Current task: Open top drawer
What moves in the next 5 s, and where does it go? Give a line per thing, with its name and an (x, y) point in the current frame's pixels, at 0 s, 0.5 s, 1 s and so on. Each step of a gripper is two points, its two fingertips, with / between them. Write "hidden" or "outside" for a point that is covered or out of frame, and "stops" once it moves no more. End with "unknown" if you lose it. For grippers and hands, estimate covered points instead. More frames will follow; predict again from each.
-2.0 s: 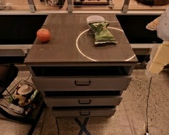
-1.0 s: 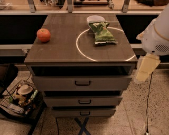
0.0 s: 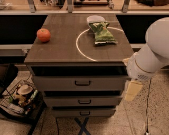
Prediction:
robot gripper with yellow fingers: (123, 61)/(128, 101) (119, 63)/(124, 103) (109, 70)/(113, 108) (102, 72)/(106, 110) (95, 75)/(98, 112) (92, 76)/(95, 113) (90, 77)/(92, 114) (89, 77)/(92, 113) (87, 76)/(89, 111) (85, 76)/(87, 109) (84, 80)/(85, 101)

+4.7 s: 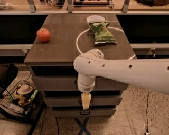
gray top drawer with black handle: (82, 78) (82, 80) (82, 83) (82, 82) (82, 83) (82, 84) stops
robot gripper with yellow fingers: (84, 75)/(86, 109) (84, 83)/(84, 98) (83, 88)/(84, 93) (83, 88)/(84, 92) (84, 90)/(84, 94) (84, 92)/(85, 96) (84, 93)/(85, 97) (84, 93)/(85, 97) (84, 93)/(85, 96) (88, 84)/(89, 87) (92, 78)/(92, 80)

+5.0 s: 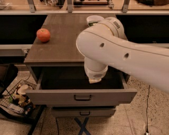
gray top drawer with black handle: (82, 85) (82, 85) (82, 85) (82, 85) (82, 85) (82, 85) (82, 86) (82, 89) (82, 91) stops
robot gripper with yellow fingers: (92, 78)/(92, 80) (96, 77)/(96, 79) (99, 77)/(99, 79) (101, 77)/(101, 79) (102, 77)/(103, 79) (103, 81)/(104, 83) (104, 86)/(104, 88) (104, 92)/(105, 94) (105, 97)/(106, 99) (106, 99)/(106, 102) (105, 97)/(105, 99)

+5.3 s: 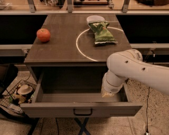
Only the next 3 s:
gray top drawer with black handle: (82, 92) (82, 93) (82, 95) (82, 95) (82, 96) (82, 98) (82, 104)
robot gripper with yellow fingers: (104, 94)/(105, 96) (104, 99)/(105, 101) (105, 103)/(105, 105) (105, 104)/(106, 106) (106, 105)/(106, 107) (105, 101)/(107, 111) (102, 89)/(111, 122)

